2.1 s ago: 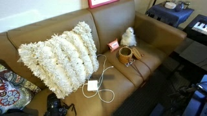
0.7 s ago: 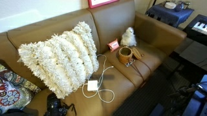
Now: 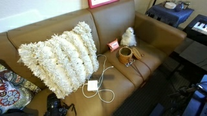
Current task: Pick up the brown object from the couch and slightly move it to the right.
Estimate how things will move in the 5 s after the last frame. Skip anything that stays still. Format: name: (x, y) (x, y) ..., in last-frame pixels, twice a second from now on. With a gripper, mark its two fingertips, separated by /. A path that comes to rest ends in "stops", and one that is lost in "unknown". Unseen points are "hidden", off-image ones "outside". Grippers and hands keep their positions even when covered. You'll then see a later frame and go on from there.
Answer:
gripper: outside outside outside outside outside outside (174, 1)/(161, 3) (162, 2)/(149, 4) (161, 17)/(149, 20) (163, 27)/(151, 30) (163, 38)/(152, 41)

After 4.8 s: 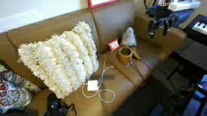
gripper: (164, 35)/(152, 38) (157, 35)/(147, 38) (147, 25)/(136, 27) (145, 34)/(136, 37) (146, 43)/(138, 46) (146, 43)/(138, 46) (147, 42)/(140, 46) (148, 43)/(141, 46) (139, 32)/(132, 33) (136, 9)/(128, 9) (142, 9)/(134, 9)

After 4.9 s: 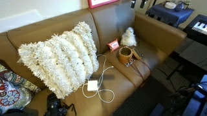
gripper: (141, 8)/(133, 8) (146, 21)/(138, 22) (150, 34)/(142, 35) (150, 43)/(142, 45) (149, 48)/(141, 49) (144, 40)/(136, 42) (146, 43)/(138, 45) (148, 46)/(140, 48) (147, 44)/(139, 47) (144, 50)/(137, 53) (145, 56)/(138, 59)

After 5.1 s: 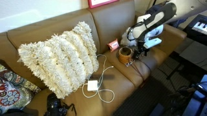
gripper: (145, 55)/(138, 59) (146, 56)/(139, 60) (146, 57)/(139, 61) (137, 49)/(130, 53) (137, 52)/(130, 56) (137, 55)/(130, 59) (131, 46)/(124, 50) (131, 50)/(124, 55) (132, 53)/(125, 57) (129, 49)/(123, 53) (130, 51)/(123, 55)

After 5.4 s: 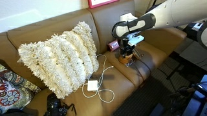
gripper: (131, 53)/(125, 57) (132, 53)/(125, 57) (130, 51)/(124, 55) (129, 50)/(122, 55) (132, 52)/(126, 57) (131, 48)/(124, 52) (128, 43)/(121, 47) (131, 49)/(124, 54) (135, 51)/(128, 56) (137, 51)/(130, 55) (137, 51)/(131, 55)

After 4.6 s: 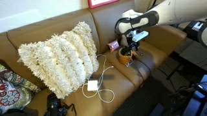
gripper: (137, 51)/(131, 55) (137, 51)/(131, 55) (146, 53)/(139, 58) (149, 53)/(143, 59) (138, 41)/(132, 47) (132, 41)/(126, 46) (135, 49)/(129, 53) (136, 52)/(130, 56) stops

